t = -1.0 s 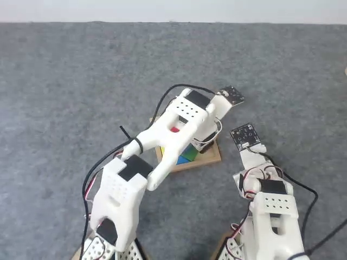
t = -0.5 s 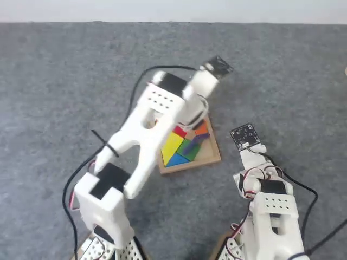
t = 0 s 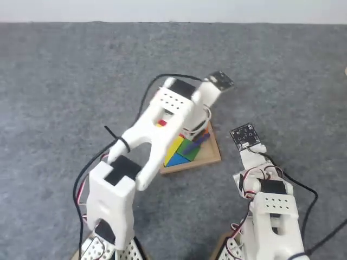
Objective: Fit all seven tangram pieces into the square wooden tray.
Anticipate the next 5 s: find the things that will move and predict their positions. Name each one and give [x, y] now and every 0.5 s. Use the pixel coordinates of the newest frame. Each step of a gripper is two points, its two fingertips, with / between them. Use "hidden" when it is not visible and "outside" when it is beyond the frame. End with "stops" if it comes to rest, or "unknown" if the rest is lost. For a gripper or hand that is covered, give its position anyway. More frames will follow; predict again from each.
purple triangle tangram piece: [196, 144] [204, 151] [204, 151] [205, 151] [209, 148] [210, 146] [205, 146] [205, 146] [205, 150] stops
left gripper: [188, 135]/[193, 139] [196, 143]/[201, 147] [199, 148]/[204, 152] [200, 146]/[205, 151] [203, 141]/[209, 145] [203, 138]/[209, 142] [194, 139]/[200, 142] [187, 141]/[192, 145] [191, 147]/[196, 151] [191, 139]/[196, 143] [191, 141]/[197, 145]
right gripper: [244, 158]/[250, 156] [244, 158]/[250, 156] [249, 157]/[255, 155] [268, 153]/[274, 153] [269, 155]/[275, 155] [269, 155]/[275, 155] [269, 156]/[275, 156] [268, 156]/[274, 156] stops

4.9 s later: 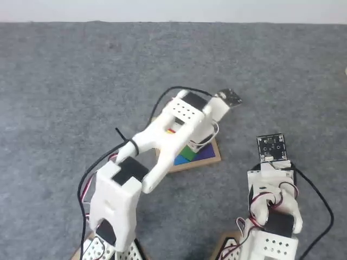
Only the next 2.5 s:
left gripper: [194, 142]/[199, 146] [183, 140]/[189, 145] [162, 140]/[168, 142] [140, 140]/[146, 140] [139, 142]/[145, 143] [138, 144]/[144, 145]

